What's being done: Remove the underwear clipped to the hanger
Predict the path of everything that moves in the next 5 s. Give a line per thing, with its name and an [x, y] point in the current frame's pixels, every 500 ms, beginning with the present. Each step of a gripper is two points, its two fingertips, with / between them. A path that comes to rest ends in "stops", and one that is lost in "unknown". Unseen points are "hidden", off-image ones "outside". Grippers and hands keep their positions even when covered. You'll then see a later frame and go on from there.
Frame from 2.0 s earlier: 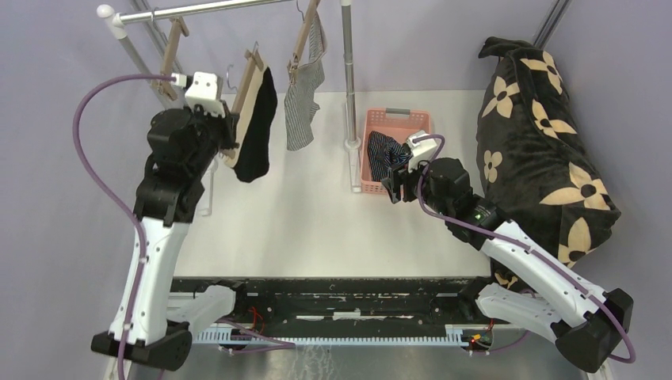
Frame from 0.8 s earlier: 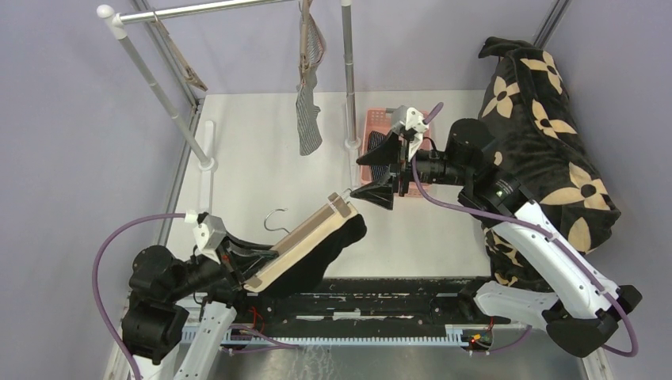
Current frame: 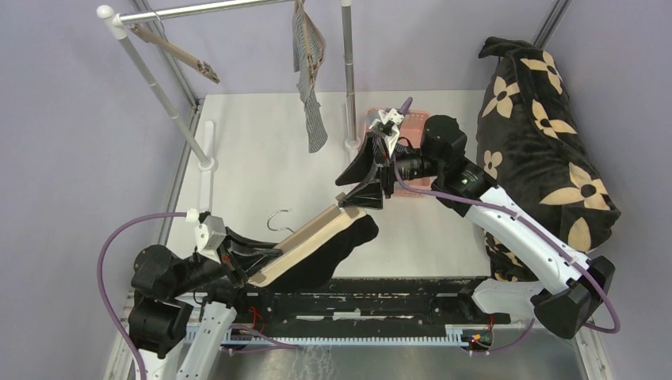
black underwear with beige waistband: [313, 250] [282, 291] [292, 262] [302, 236] [304, 234] [310, 230] [316, 225] [323, 224] [329, 224] [332, 234] [334, 240]
wooden clip hanger: [299, 237] [301, 230] [305, 196] [311, 168] [317, 156] [326, 154] [326, 151] [329, 152] [333, 153] [338, 154] [341, 154]
robot's left gripper: [282, 247]/[282, 248] [282, 242]/[282, 243] [284, 211]/[284, 212] [292, 185]/[292, 185] [299, 173]/[299, 174] [306, 174]/[307, 175] [310, 169]/[310, 169] [310, 165]/[313, 171] [293, 162]/[307, 178] [308, 184]/[314, 194] [308, 187]/[311, 196]
robot's right gripper: [340, 202]/[337, 182] [337, 193]/[337, 192] [354, 184]/[361, 164] [329, 162]/[336, 147] [326, 152]/[329, 134] [320, 150]/[323, 132] [320, 141]/[322, 133] [322, 140]/[322, 138] [323, 144]/[324, 142] [331, 145]/[331, 142] [333, 142]/[334, 140]

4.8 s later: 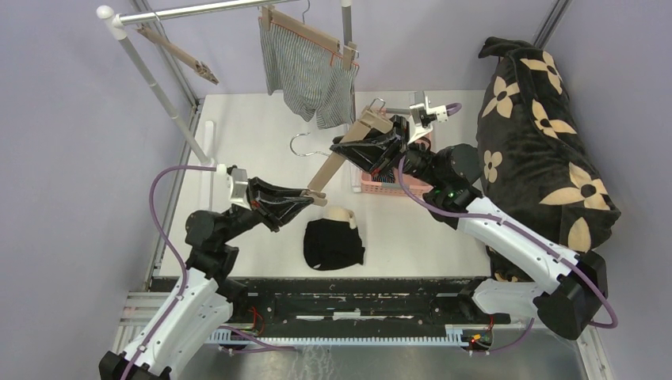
wooden clip hanger: [340, 154] [341, 153] [339, 155] [337, 156] [334, 158] [334, 160] [334, 161] [297, 134] [269, 126] [258, 94] [244, 68]
robot's left gripper: [311, 192]/[312, 196] [308, 174]/[313, 188] [309, 166]/[315, 188] [314, 172]/[319, 190] [318, 176]/[321, 190] [320, 187]/[320, 187] [320, 189]/[320, 189] [292, 170]/[292, 170] [253, 157]/[253, 157] [255, 111]/[255, 111] [236, 91]/[236, 91]
robot's right gripper: [333, 143]/[333, 141] [337, 140]/[337, 138] [331, 147]/[331, 144] [328, 148]/[329, 146] [325, 150]/[325, 148] [324, 151]/[325, 149] [323, 154]/[325, 145] [328, 174]/[339, 144] [335, 218]/[356, 196] [334, 250]/[353, 228] [330, 251]/[340, 240]

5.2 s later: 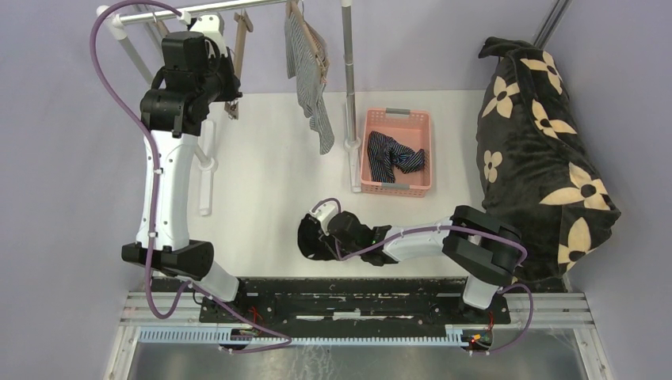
black underwear with beige waistband: [324, 236] [329, 238] [332, 238] [332, 238] [331, 239] [330, 239] [327, 231] [339, 191] [375, 124] [386, 134] [390, 144]
grey striped underwear: [309, 75] [309, 76] [310, 77] [309, 77] [309, 81] [310, 84] [309, 90] [307, 94] stops
wooden clip hanger: [237, 63] [225, 49] [214, 34] [212, 34] [208, 40] [205, 46] [204, 49] [204, 48] [202, 46] [200, 46] [193, 50]
robot's left gripper: [236, 82]/[236, 82] [222, 65]/[222, 65] [214, 43]/[214, 43] [217, 48]/[217, 48] [213, 61]/[223, 59] [198, 69]/[224, 64] [166, 80]/[205, 72] [168, 92]/[209, 89] [194, 73]/[233, 83] [228, 65]/[261, 77] [262, 38]/[299, 44]
robot's right gripper: [328, 244]/[328, 244] [334, 245]/[334, 245] [340, 242]/[340, 242] [341, 243]/[341, 243] [340, 244]/[340, 244] [339, 244]/[339, 244] [336, 238]/[336, 238] [360, 172]/[360, 172] [396, 109]/[396, 109] [403, 123]/[403, 123] [396, 145]/[412, 141]

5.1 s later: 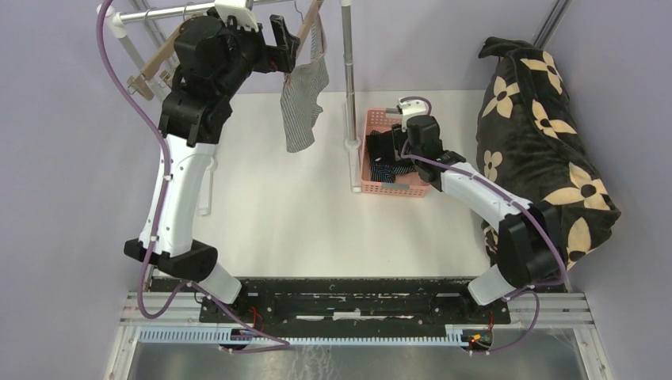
grey striped underwear: [303, 96] [303, 96] [302, 93] [306, 84] [310, 73] [303, 77] [289, 86] [277, 106] [271, 157] [318, 202] [330, 216]
wooden clip hanger: [302, 35] [302, 34] [302, 32] [301, 32] [299, 32] [294, 35] [281, 44] [270, 65] [263, 127] [298, 173] [318, 190]
robot's left gripper: [260, 34]/[298, 39] [271, 32]/[306, 37] [277, 29]/[304, 33] [288, 38]/[306, 41] [296, 39]/[297, 39] [290, 34]/[291, 34] [270, 33]/[271, 33] [266, 77]/[267, 77] [255, 142]/[256, 142] [281, 189]/[282, 189] [296, 206]/[296, 207]
robot's right gripper: [399, 145]/[413, 141] [403, 152]/[416, 148] [408, 150]/[419, 147] [407, 154]/[418, 151] [408, 154]/[419, 150] [409, 157]/[418, 154] [408, 159]/[417, 156] [405, 160]/[416, 157] [389, 164]/[405, 157] [373, 156]/[387, 136] [370, 172]/[373, 146]

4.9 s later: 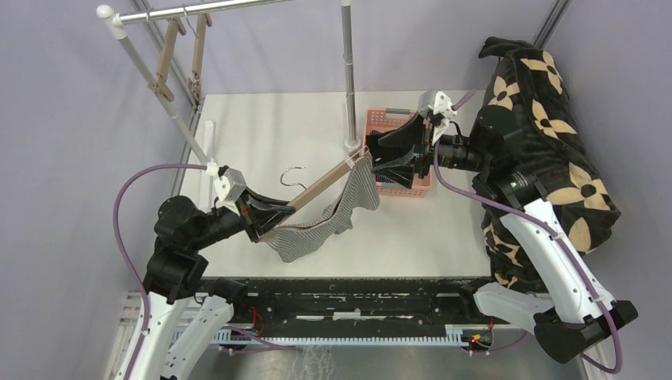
grey striped underwear: [327, 215] [340, 219] [346, 217] [293, 246] [312, 251] [322, 247] [338, 247] [342, 248] [341, 246] [343, 245] [348, 242]
wooden clip hanger: [316, 190] [324, 189] [329, 189] [329, 186] [330, 171] [345, 164] [354, 161] [356, 162] [343, 156] [348, 153] [355, 150]
robot's left gripper: [294, 205]/[295, 206] [302, 204]/[302, 205] [305, 203]/[306, 204] [306, 202]/[306, 203] [309, 190]/[309, 191] [321, 181]/[321, 182] [336, 183]/[336, 183] [338, 181]/[338, 182] [330, 180]/[330, 180] [334, 178]/[334, 178] [342, 176]/[342, 177]
robot's right gripper: [373, 168]/[379, 142] [369, 178]/[366, 153] [367, 171]/[365, 155] [367, 172]/[365, 152] [361, 177]/[361, 152] [346, 172]/[346, 144] [342, 163]/[342, 146] [344, 161]/[345, 143] [349, 157]/[354, 136] [346, 152]/[353, 127] [349, 137]/[349, 134]

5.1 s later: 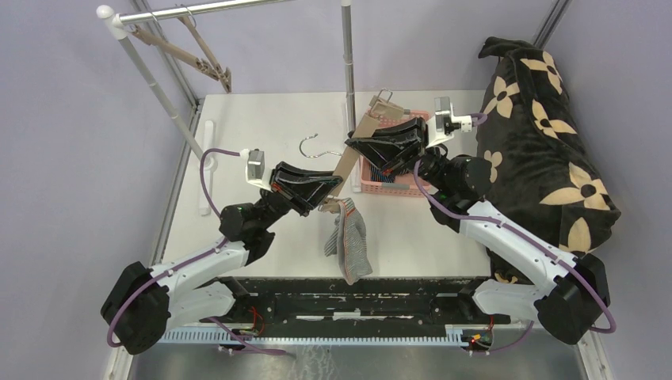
grey striped underwear: [350, 241] [350, 241] [349, 241] [350, 239] [350, 239] [351, 252] stops
wooden clip hanger: [356, 149] [357, 148] [357, 147] [356, 147] [356, 147] [355, 145] [355, 146] [352, 145] [328, 120] [284, 113] [305, 85]
robot's left gripper: [342, 175]/[342, 176] [343, 176]/[343, 176] [341, 173]/[341, 175] [322, 157]/[328, 187] [333, 180]/[343, 201] [331, 191]/[334, 199] [338, 170]/[344, 184] [348, 184]/[349, 185] [326, 157]/[327, 158] [281, 157]/[283, 158] [299, 124]/[301, 124]
robot's right gripper: [349, 135]/[349, 135] [351, 136]/[351, 135] [351, 133]/[351, 132] [350, 134]/[350, 133] [350, 134]/[350, 133] [349, 132]/[349, 131] [349, 133]/[349, 131] [347, 134]/[348, 133] [348, 149]/[357, 127] [355, 208]/[375, 188] [350, 275]/[367, 251]

